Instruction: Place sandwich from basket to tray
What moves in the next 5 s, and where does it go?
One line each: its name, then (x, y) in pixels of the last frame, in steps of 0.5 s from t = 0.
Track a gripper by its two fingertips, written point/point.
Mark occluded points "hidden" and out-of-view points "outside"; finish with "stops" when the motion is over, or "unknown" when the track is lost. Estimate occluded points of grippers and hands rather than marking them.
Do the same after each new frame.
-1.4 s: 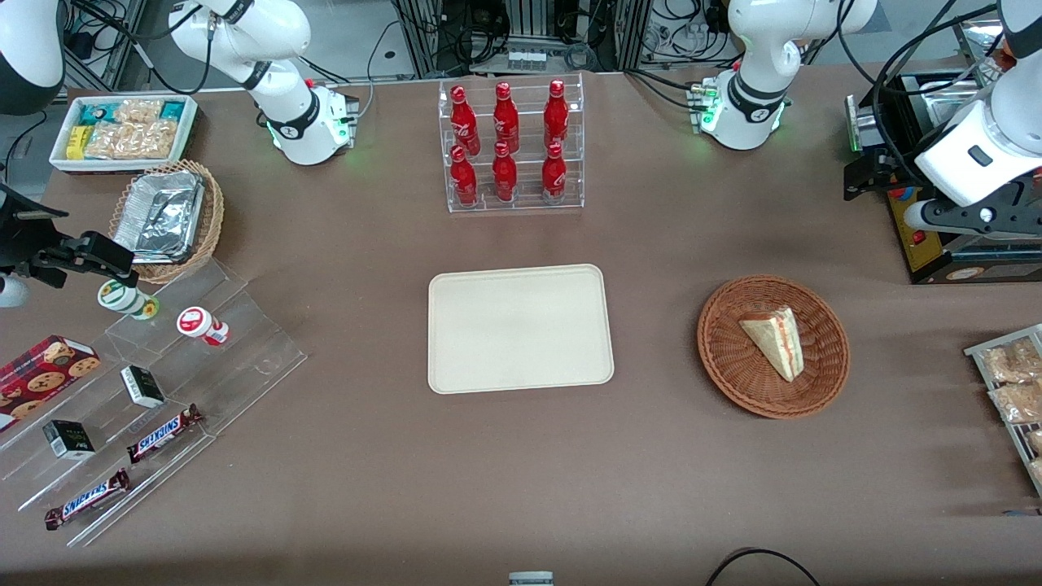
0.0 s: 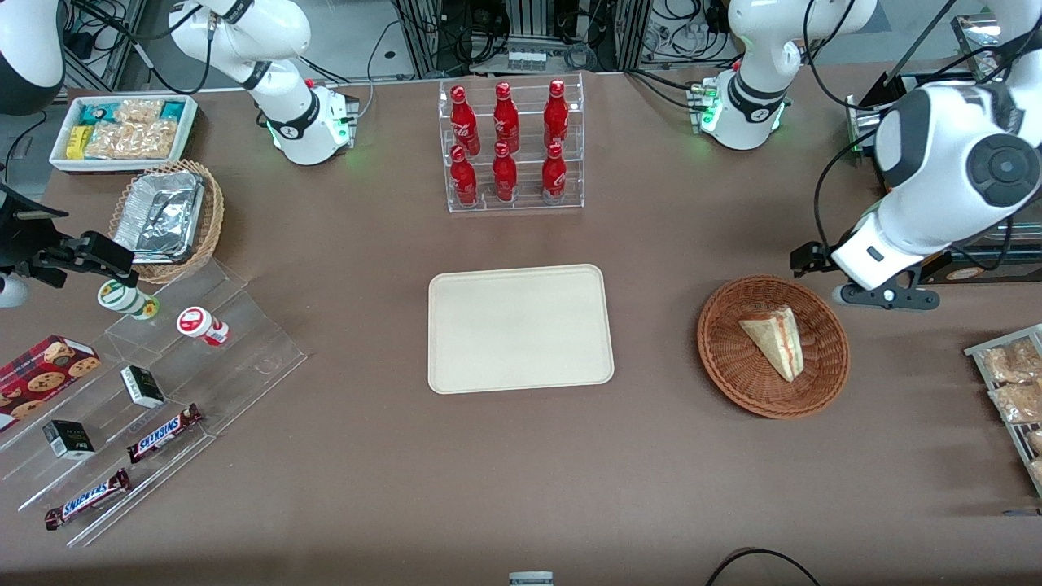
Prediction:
triangular sandwich: (777, 340) (777, 340) (777, 340) (777, 340) (777, 340) (777, 339) (759, 332) (702, 327) (623, 326) (565, 324) (531, 321)
gripper: (798, 273)/(852, 277) (789, 296)/(839, 289) (785, 321)/(822, 296) (772, 331)/(808, 308) (763, 336)/(798, 313) (765, 332)/(786, 319) (767, 317)/(774, 313) (698, 302)/(706, 300) (615, 298)/(623, 298) (558, 300)/(565, 298) (522, 298)/(529, 296)

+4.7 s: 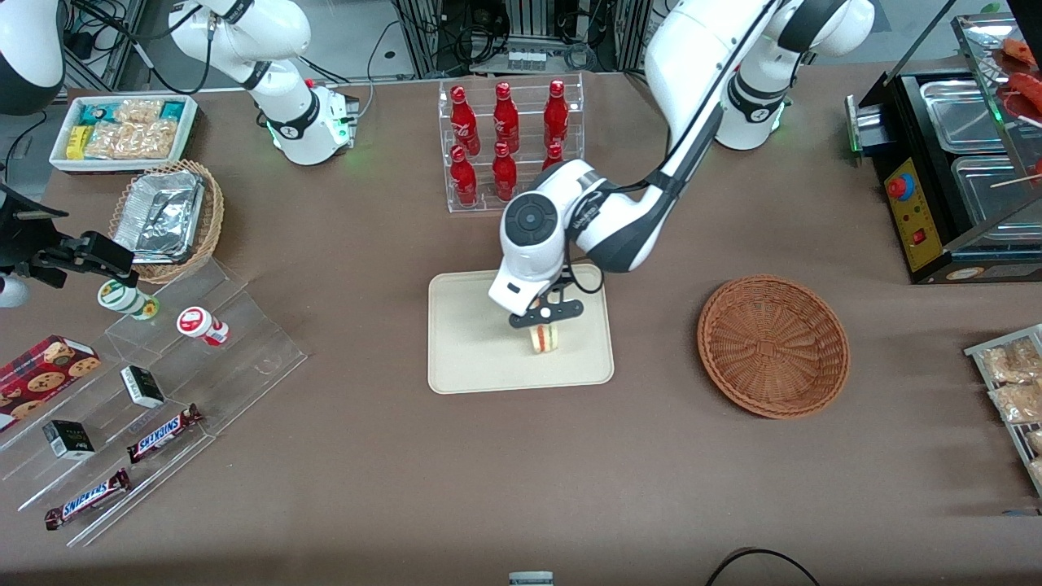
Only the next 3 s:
gripper: (536, 297)/(543, 296) (519, 298)/(526, 296) (516, 302)/(529, 298) (495, 305)/(538, 293) (520, 288)/(570, 279) (606, 298)/(660, 295) (718, 284)/(775, 291)

